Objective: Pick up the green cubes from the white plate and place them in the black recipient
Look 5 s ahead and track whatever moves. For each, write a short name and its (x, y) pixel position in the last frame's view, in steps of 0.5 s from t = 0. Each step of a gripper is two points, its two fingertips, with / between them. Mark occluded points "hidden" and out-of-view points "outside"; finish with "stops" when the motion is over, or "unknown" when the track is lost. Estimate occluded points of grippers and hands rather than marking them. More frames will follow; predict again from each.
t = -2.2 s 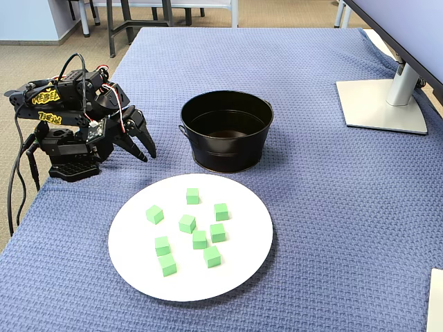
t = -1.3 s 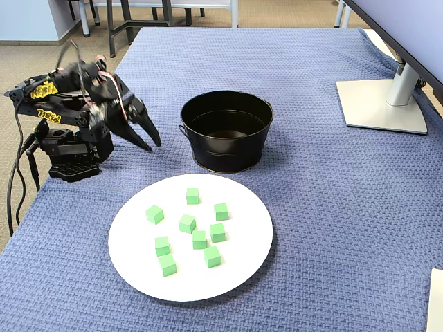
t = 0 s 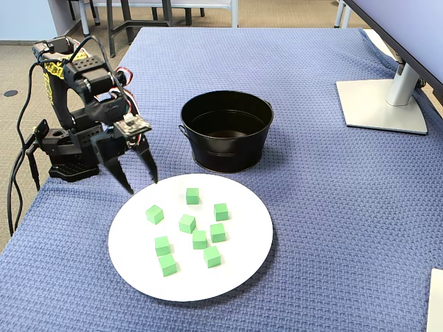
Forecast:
green cube: (154, 214) (154, 214) (154, 214) (154, 214) (154, 214) (154, 216) (153, 197) (174, 146) (203, 99) (213, 119) (221, 135)
gripper: (136, 195)/(148, 190) (142, 205)/(153, 197) (150, 221)/(161, 212) (155, 221)/(169, 211) (152, 223)/(167, 212) (152, 227)/(163, 219) (154, 221)/(156, 220) (159, 155)/(161, 153) (210, 98)/(211, 97) (215, 103)/(232, 88) (198, 167)/(217, 165)

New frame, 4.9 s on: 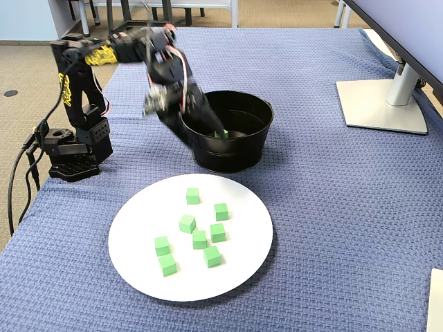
green cube: (192, 196) (192, 196) (192, 196) (192, 196) (192, 196) (192, 196) (192, 196) (189, 190) (198, 151) (217, 114) (229, 124)
gripper: (198, 153)/(217, 148) (198, 176)/(216, 178) (182, 179)/(202, 177) (184, 186)/(201, 183) (185, 194)/(202, 191) (184, 201)/(197, 199) (184, 201)/(193, 200) (185, 201)/(187, 200) (187, 154)/(189, 153) (222, 101)/(224, 99) (214, 112)/(234, 100)

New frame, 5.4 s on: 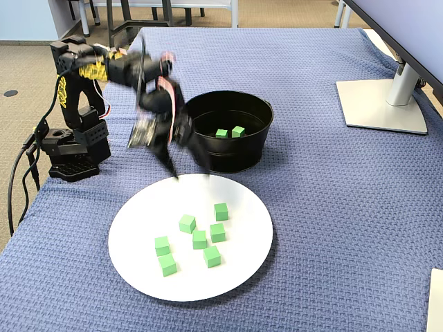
green cube: (187, 223) (187, 223) (187, 223) (187, 223) (187, 223) (183, 223) (177, 203) (194, 146) (226, 121) (220, 129) (219, 130)
gripper: (182, 181)/(200, 179) (175, 215)/(187, 218) (175, 221)/(189, 225) (177, 221)/(192, 224) (180, 226)/(193, 228) (180, 225)/(184, 226) (178, 215)/(180, 215) (188, 148)/(190, 147) (224, 96)/(229, 93) (204, 119)/(218, 113) (162, 195)/(177, 190)

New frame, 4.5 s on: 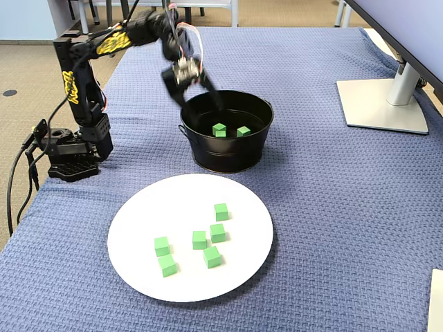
green cube: (162, 246) (162, 246) (162, 246) (162, 246) (162, 246) (162, 246) (162, 246) (162, 246) (162, 246) (158, 247) (172, 199)
gripper: (201, 125)/(215, 119) (161, 198)/(176, 192) (154, 244)/(168, 236) (155, 248)/(168, 241) (155, 245)/(178, 237) (150, 247)/(173, 240) (152, 254)/(170, 249) (154, 257)/(167, 253) (155, 258)/(163, 255) (153, 258)/(160, 256) (153, 257)/(156, 256)

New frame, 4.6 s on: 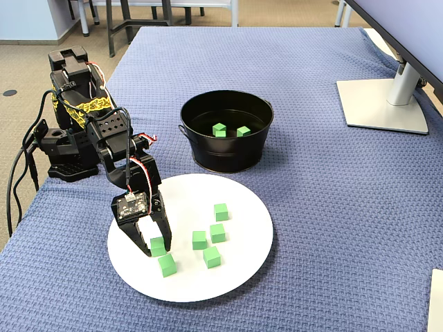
green cube: (158, 247) (175, 192) (191, 137) (201, 104) hidden hidden hidden hidden hidden hidden hidden
gripper: (153, 258)/(159, 256) (152, 254)/(155, 253) (169, 173)/(172, 172) (206, 99)/(207, 98) (205, 107)/(215, 100) (194, 138)/(204, 130) (164, 228)/(177, 221) (155, 246)/(169, 239) (153, 261)/(167, 255) (156, 269)/(170, 263) (155, 276)/(168, 271)

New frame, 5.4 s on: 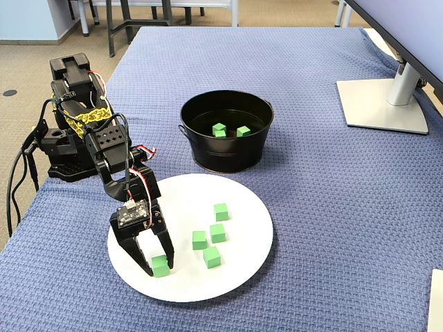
green cube: (161, 266) (154, 250) (173, 157) (210, 106) (234, 130) stops
gripper: (155, 277)/(162, 274) (155, 272)/(158, 271) (166, 165)/(168, 164) (210, 99)/(212, 98) (216, 111)/(229, 101) (197, 184)/(212, 175) (198, 195)/(214, 192) (214, 207)/(229, 204) (214, 212)/(230, 210) (215, 215)/(231, 212) (217, 216)/(230, 213)

